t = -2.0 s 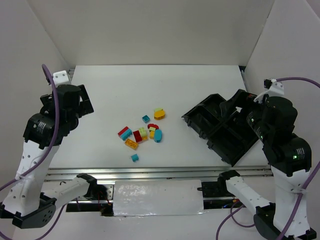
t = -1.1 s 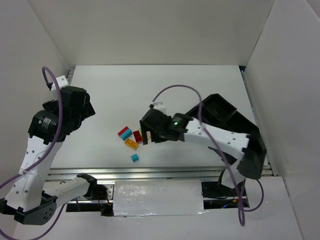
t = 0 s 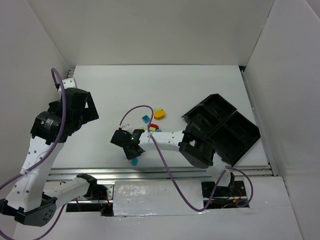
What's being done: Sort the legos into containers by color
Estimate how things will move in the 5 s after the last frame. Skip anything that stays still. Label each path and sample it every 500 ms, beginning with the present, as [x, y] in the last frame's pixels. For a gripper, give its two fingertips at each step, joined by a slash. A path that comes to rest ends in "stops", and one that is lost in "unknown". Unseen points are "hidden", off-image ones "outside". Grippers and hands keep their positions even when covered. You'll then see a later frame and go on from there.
small teal square brick: [134, 161] [135, 162] [135, 163] [135, 162] [136, 162] [137, 161] hidden [203, 116] [199, 125] hidden hidden
robot's left gripper: [70, 118]/[91, 112] [74, 118]/[95, 113] [77, 120]/[98, 115] [80, 120]/[100, 115] [79, 121]/[99, 117] [79, 122]/[100, 117] [84, 121]/[104, 117] [88, 121]/[108, 118] [92, 121]/[111, 117] [90, 124]/[109, 119] [90, 125]/[109, 120]
robot's right gripper: [132, 157]/[134, 156] [130, 155]/[140, 151] [134, 164]/[146, 156] [128, 165]/[137, 155] [131, 166]/[138, 157] [134, 159]/[139, 154] [178, 108]/[184, 108] [200, 110]/[212, 114] [161, 107]/[175, 106] [139, 117]/[150, 113] [141, 121]/[150, 117]

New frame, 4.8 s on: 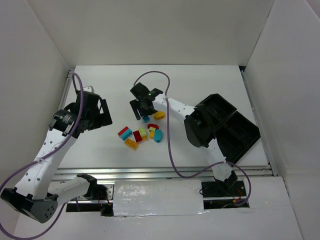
small teal square brick: [146, 119] [145, 119] [172, 116] [202, 115] [209, 124] hidden hidden hidden hidden hidden hidden
teal oval brick: [158, 136] [158, 136] [158, 136] [158, 136] [158, 136] [158, 136] [158, 136] [159, 136] [157, 136] [152, 133] [152, 130]
robot's left gripper: [90, 125]/[108, 120] [90, 126]/[109, 121] [91, 125]/[110, 121] [95, 125]/[113, 122] [96, 126]/[114, 122] [96, 126]/[114, 122] [95, 128]/[113, 125] [95, 128]/[113, 125] [97, 129]/[115, 126] [124, 127]/[138, 121] [140, 127]/[149, 121]
robot's right gripper: [139, 119]/[150, 114] [143, 122]/[147, 120] [151, 103]/[157, 102] [199, 114]/[206, 116] [187, 111]/[203, 114] [148, 133]/[164, 130] [148, 136]/[163, 134] [152, 134]/[166, 133] [154, 137]/[165, 136] [141, 133]/[151, 127] [141, 131]/[152, 124]

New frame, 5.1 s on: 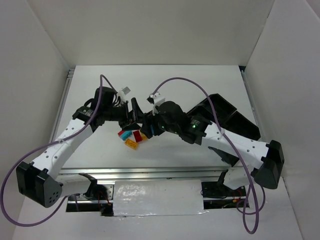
teal oval brick: [153, 130] [153, 130] [153, 129] [154, 125] [156, 125] [157, 126] [156, 125] [157, 121] [174, 118] [198, 117] [207, 122]
small yellow square brick: hidden hidden [149, 130] [148, 128] [150, 129] [150, 130] [149, 129] [150, 124] stops
robot's left gripper: [141, 128]/[150, 122] [146, 127]/[150, 125] [147, 127]/[151, 125] [148, 123]/[152, 122] [150, 125]/[153, 125] [152, 124]/[153, 125] [150, 122]/[155, 124] [151, 123]/[153, 124] [151, 124]/[154, 125] [147, 126]/[150, 128] [146, 126]/[150, 127]
robot's right gripper: [141, 130]/[152, 123] [142, 129]/[152, 122] [140, 130]/[154, 121] [148, 129]/[160, 123] [161, 131]/[166, 126] [158, 126]/[158, 124] [156, 127]/[156, 126] [158, 120]/[159, 119] [170, 112]/[171, 112] [204, 109]/[209, 112] [202, 113]/[216, 122]

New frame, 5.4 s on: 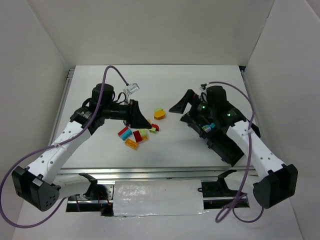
small yellow square brick: [149, 122] [148, 123] [148, 125] [151, 123] [180, 111] [213, 107] [221, 111] [222, 112] hidden hidden hidden
robot's left gripper: [149, 124]/[152, 126] [151, 125]/[153, 130] [149, 122]/[151, 127] [145, 120]/[152, 130] [132, 115]/[145, 123] [123, 121]/[138, 126] [123, 123]/[138, 128] [137, 119]/[153, 119] [151, 115]/[166, 112] [150, 116]/[164, 113] [154, 118]/[165, 114]
robot's right gripper: [171, 109]/[181, 118] [149, 114]/[153, 127] [145, 121]/[146, 126] [144, 121]/[145, 126] [178, 105]/[181, 110] [217, 101]/[221, 105] [218, 95]/[231, 106] [201, 102]/[213, 114] [198, 115]/[211, 125] [196, 116]/[208, 125] [195, 117]/[207, 125]

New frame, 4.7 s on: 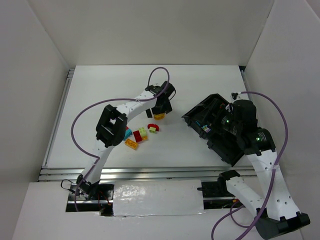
yellow oval brick: [159, 115] [160, 115] hidden [166, 121] [164, 123] [160, 127] [153, 131] [153, 128] [155, 126] [163, 125] [166, 128]
lime green brick: hidden hidden hidden [171, 119] [172, 120] [193, 114] [228, 117] [240, 121] [234, 124] hidden hidden
robot's left gripper: [152, 117]/[165, 113] [154, 118]/[165, 114] [153, 105]/[165, 109] [163, 118]/[169, 128] [162, 118]/[166, 130] [157, 124]/[161, 136] [151, 127]/[156, 138] [148, 124]/[155, 134] [150, 122]/[157, 132] [160, 119]/[165, 130] [166, 123]/[169, 135]
robot's right gripper: [195, 116]/[208, 125] [194, 117]/[207, 125] [197, 108]/[208, 118] [171, 111]/[182, 119] [164, 115]/[168, 119] [183, 104]/[187, 108] [230, 113]/[234, 118] [241, 118]/[244, 124] [235, 113]/[245, 127] [180, 106]/[193, 113] [159, 124]/[169, 128]

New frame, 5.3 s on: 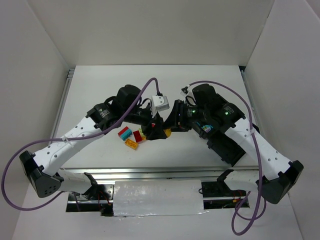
yellow oval brick: [166, 131] [188, 117] [208, 107] [220, 106] [218, 109] stops
red scalloped brick: [153, 127] [153, 127] [153, 127] [153, 127] [153, 127] [153, 127] hidden hidden hidden hidden [166, 130]
robot's left gripper: [163, 124]/[167, 136] [158, 112]/[168, 126] [142, 111]/[157, 119] [125, 121]/[142, 124] [118, 121]/[135, 121] [101, 130]/[118, 124] [101, 133]/[117, 128] [102, 133]/[119, 129] [105, 133]/[122, 130] [112, 122]/[129, 119] [155, 118]/[163, 115]
robot's right gripper: [161, 128]/[166, 130] [169, 116]/[173, 118] [210, 102]/[215, 106] [215, 99]/[228, 107] [180, 95]/[197, 100] [153, 126]/[170, 126] [148, 128]/[162, 131] [150, 131]/[161, 133] [154, 128]/[160, 129] [160, 131]/[165, 129] [165, 136]/[169, 132]

